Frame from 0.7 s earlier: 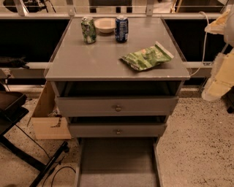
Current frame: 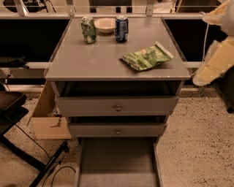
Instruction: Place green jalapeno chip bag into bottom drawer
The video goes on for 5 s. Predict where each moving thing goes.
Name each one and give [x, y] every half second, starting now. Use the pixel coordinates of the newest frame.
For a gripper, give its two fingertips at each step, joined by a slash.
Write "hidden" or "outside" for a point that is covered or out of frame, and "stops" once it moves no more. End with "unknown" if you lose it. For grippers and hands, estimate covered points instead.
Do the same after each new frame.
green jalapeno chip bag: [147, 57] [147, 57] [147, 57] [147, 58] [146, 58] [146, 57] [160, 54] [179, 62] [179, 94] [173, 118] [170, 122]
robot gripper: [196, 82]/[203, 19] [174, 69]/[185, 21] [152, 56]/[168, 22] [140, 62]/[153, 35] [138, 60]/[145, 47] [140, 56]/[141, 52] [154, 52]/[155, 48] [172, 59]/[175, 53] [174, 93]/[176, 87] [169, 118]/[172, 112] [167, 121]/[170, 116]

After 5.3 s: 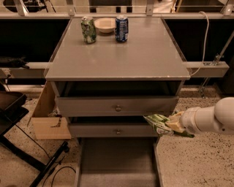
green jalapeno chip bag: [169, 125] [162, 141] [158, 157] [157, 158] [154, 164] [150, 169] [144, 171] [139, 173] [140, 174] [141, 179] [141, 179]
robot gripper: [166, 124]/[169, 118] [160, 139]/[162, 134] [156, 155]/[158, 150] [155, 157]/[157, 152] [152, 163]/[154, 158] [148, 168]/[150, 164] [143, 171]/[145, 166] [139, 173]/[140, 168] [138, 173]/[139, 168] [137, 182]/[142, 161] [137, 186]/[145, 157]

